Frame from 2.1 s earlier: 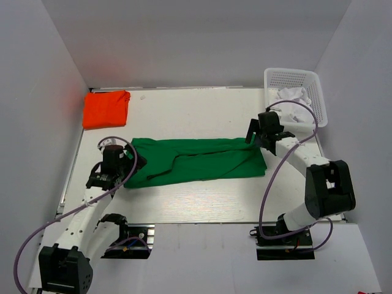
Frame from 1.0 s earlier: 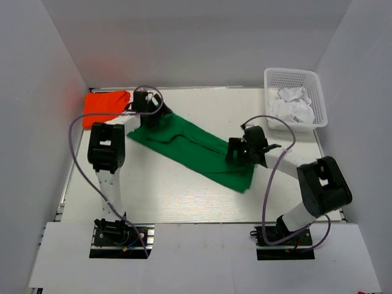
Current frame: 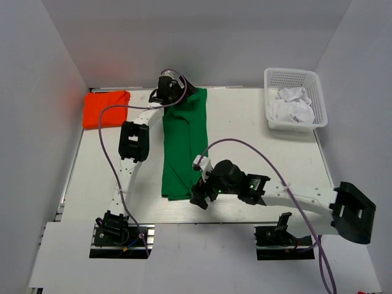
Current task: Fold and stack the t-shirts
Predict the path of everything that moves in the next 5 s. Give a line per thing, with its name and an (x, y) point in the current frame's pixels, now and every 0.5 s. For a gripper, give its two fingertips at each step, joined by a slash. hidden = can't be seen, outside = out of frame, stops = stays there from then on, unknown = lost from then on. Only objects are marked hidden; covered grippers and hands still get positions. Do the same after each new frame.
green t-shirt: (185, 143) (185, 143) (185, 143) (185, 143) (185, 143) (185, 140) (184, 130) (184, 122) stops
robot's left gripper: (187, 97)/(198, 88) (177, 83)/(191, 75) (159, 171)/(174, 163) (161, 196)/(175, 190) (168, 197)/(173, 194) (172, 193)/(172, 193) (173, 158)/(173, 158) (173, 130)/(173, 130) (173, 123)/(173, 123) (161, 121)/(176, 114) (157, 135)/(173, 128)
robot's right gripper: (190, 200)/(200, 184) (198, 193)/(213, 182) (203, 190)/(219, 183) (202, 194)/(214, 189) (205, 193)/(207, 193) (203, 190)/(203, 190) (199, 157)/(199, 157) (200, 129)/(200, 129) (201, 122)/(201, 122) (191, 116)/(207, 114) (196, 132)/(211, 129)

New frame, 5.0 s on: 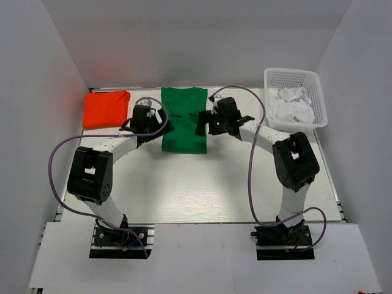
green t-shirt: (184, 120) (184, 120) (185, 127) (189, 138) (194, 148) (196, 151) (196, 146) (196, 145) (196, 145) (196, 145) (190, 141)
robot's left gripper: (157, 135)/(173, 128) (165, 149)/(169, 147) (169, 150)/(169, 150) (173, 158)/(173, 158) (171, 157)/(171, 157) (173, 139)/(173, 139) (176, 126)/(176, 126) (164, 125)/(180, 118) (168, 140)/(184, 136) (171, 143)/(187, 142) (182, 138)/(182, 138)
robot's right gripper: (196, 132)/(211, 129) (197, 148)/(207, 148) (202, 152)/(202, 152) (210, 158)/(210, 158) (215, 160)/(215, 160) (218, 148)/(218, 148) (217, 133)/(217, 133) (210, 121)/(222, 124) (214, 128)/(227, 129) (210, 131)/(222, 132) (222, 135)/(236, 135)

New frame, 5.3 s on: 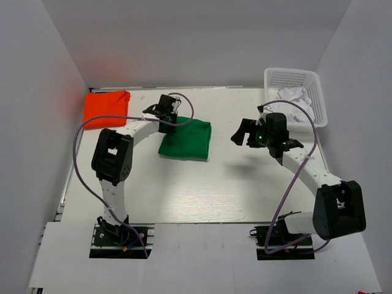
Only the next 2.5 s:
green t-shirt: (186, 138) (151, 116) (130, 103) (121, 101) (115, 103) (110, 105)
robot's left gripper: (170, 131)/(170, 131) (141, 100)/(141, 100) (121, 84)/(121, 85) (109, 84)/(109, 84) (96, 97)/(96, 97) (81, 97)/(100, 96)
robot's right gripper: (232, 137)/(248, 138) (236, 136)/(252, 138) (234, 132)/(250, 135) (233, 128)/(249, 131) (228, 124)/(243, 127) (227, 127)/(242, 130)

